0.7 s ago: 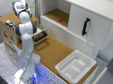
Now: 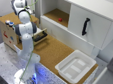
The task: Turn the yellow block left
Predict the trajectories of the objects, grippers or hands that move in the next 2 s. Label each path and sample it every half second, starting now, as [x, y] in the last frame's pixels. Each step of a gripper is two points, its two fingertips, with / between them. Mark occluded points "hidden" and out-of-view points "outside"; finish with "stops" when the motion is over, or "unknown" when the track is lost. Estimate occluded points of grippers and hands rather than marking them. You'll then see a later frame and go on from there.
gripper: [25, 18]/[23, 18] [24, 18]/[22, 19] [24, 19]/[22, 20] [26, 16]/[21, 18] [27, 17]/[20, 17]

